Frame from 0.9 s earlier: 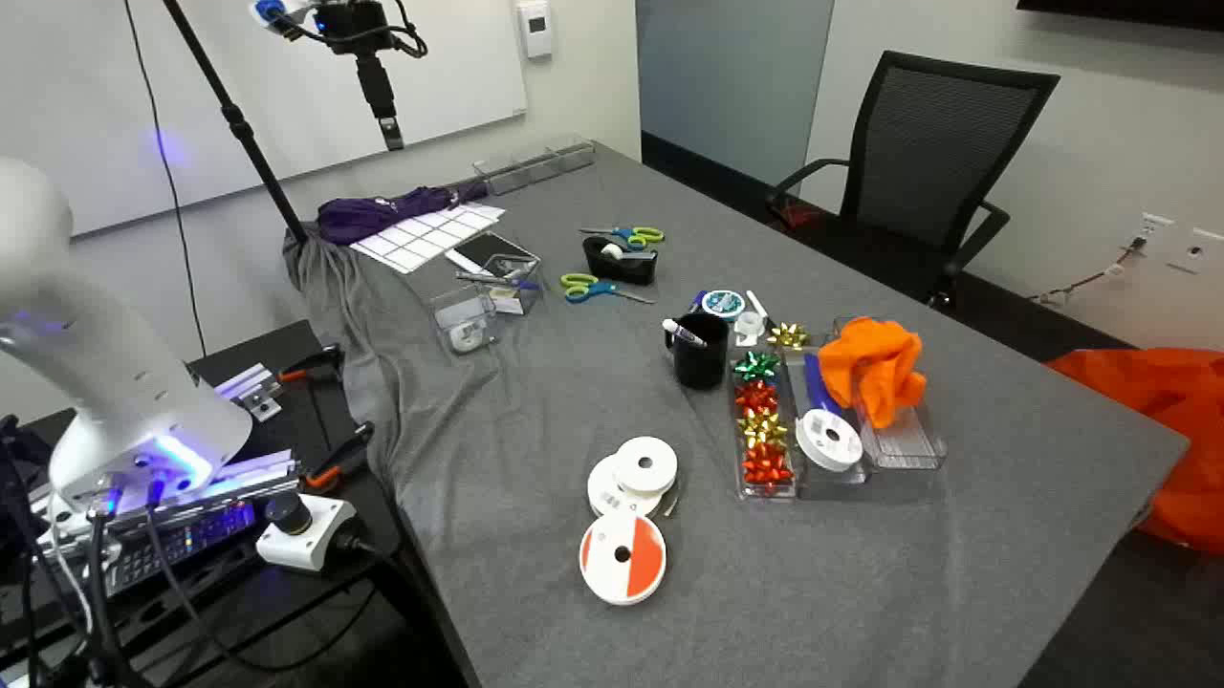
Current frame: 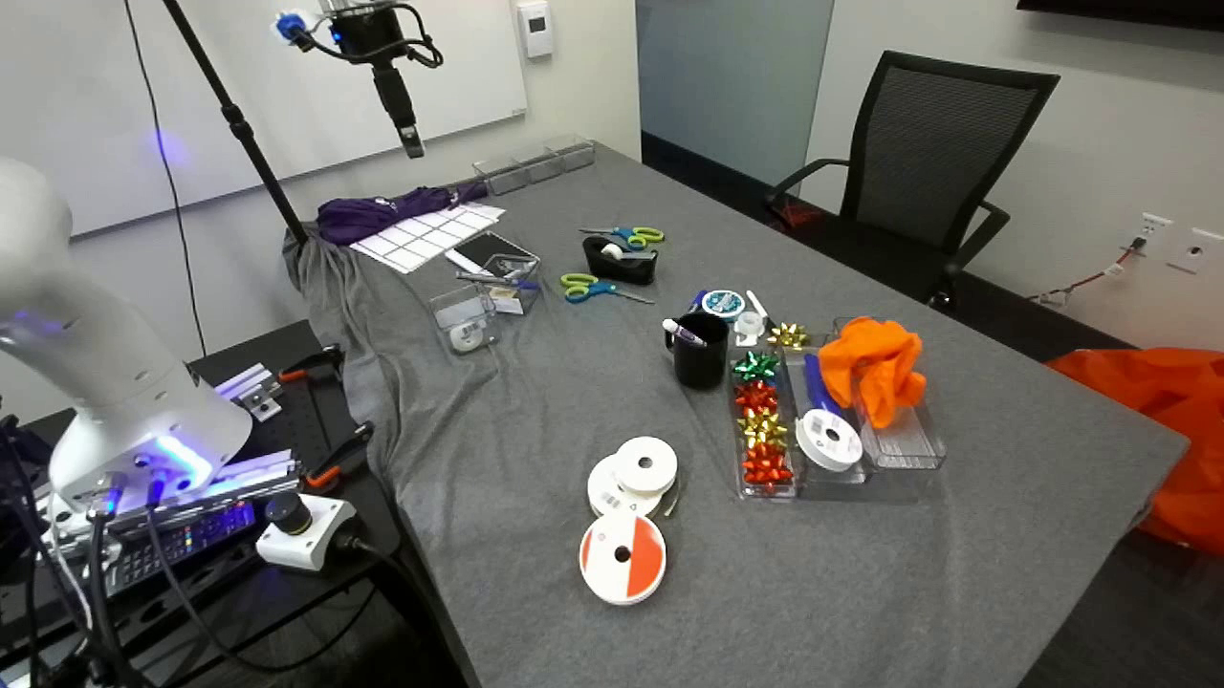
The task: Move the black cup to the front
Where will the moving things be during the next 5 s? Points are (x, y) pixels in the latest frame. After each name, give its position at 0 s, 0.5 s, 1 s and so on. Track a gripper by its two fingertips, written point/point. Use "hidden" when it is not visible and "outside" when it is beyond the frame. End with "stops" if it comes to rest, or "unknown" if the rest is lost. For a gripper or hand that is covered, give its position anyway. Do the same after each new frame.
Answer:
gripper: (420, 152)/(412, 143) (465, 177)/(450, 160) (504, 189)/(488, 161) (551, 165)/(536, 128) (580, 159)/(560, 123) (581, 161)/(561, 126) (621, 215)/(604, 177) (642, 264)/(636, 221) (651, 278)/(658, 239) (654, 302)/(666, 266) (657, 305)/(670, 269)

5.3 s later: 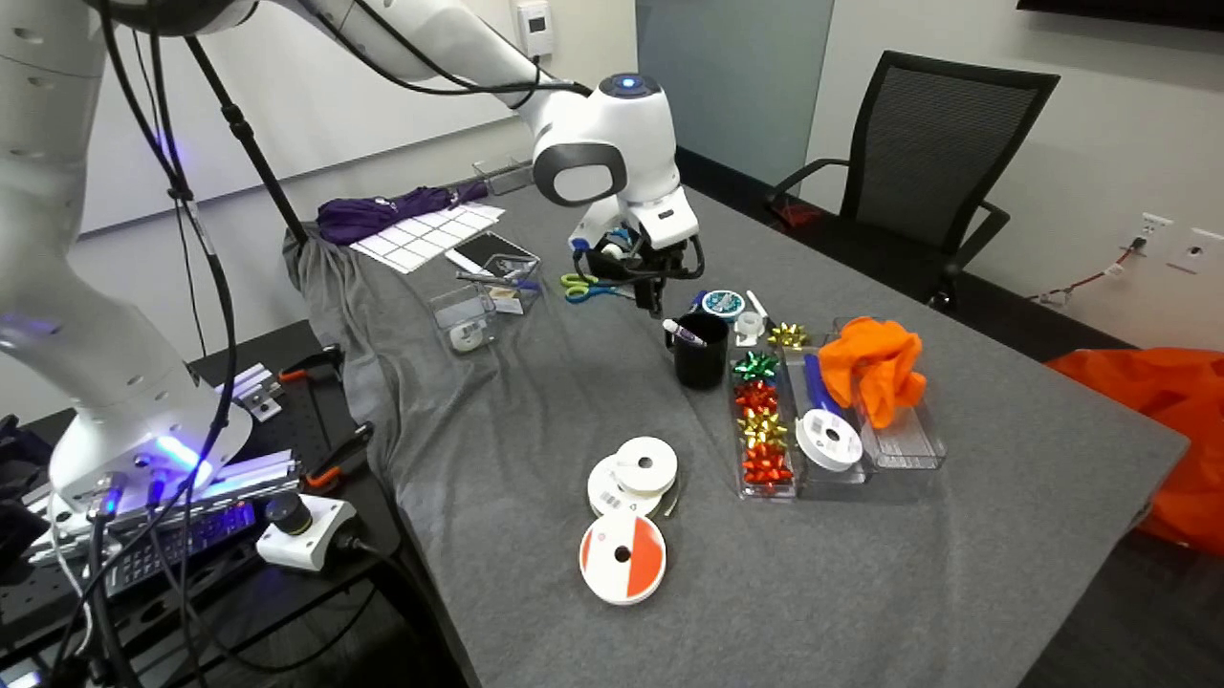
black cup: (698, 350) (698, 350) (698, 350) (698, 350) (690, 343) (678, 334) (654, 330) (594, 353) (550, 400) (536, 430) (536, 431)
white and purple marker: (685, 334) (685, 334) (685, 335) (686, 336) (678, 331) (665, 323) (640, 319) (581, 343) (540, 394) (532, 426) (533, 427)
gripper: (659, 317)/(676, 280) (655, 343)/(678, 308) (655, 357)/(682, 324) (668, 359)/(683, 343) (674, 356)/(680, 350) (668, 349)/(674, 343) (625, 338)/(630, 331) (558, 368)/(561, 360) (510, 435)/(510, 426) (506, 468)/(498, 447) (512, 473)/(491, 430)

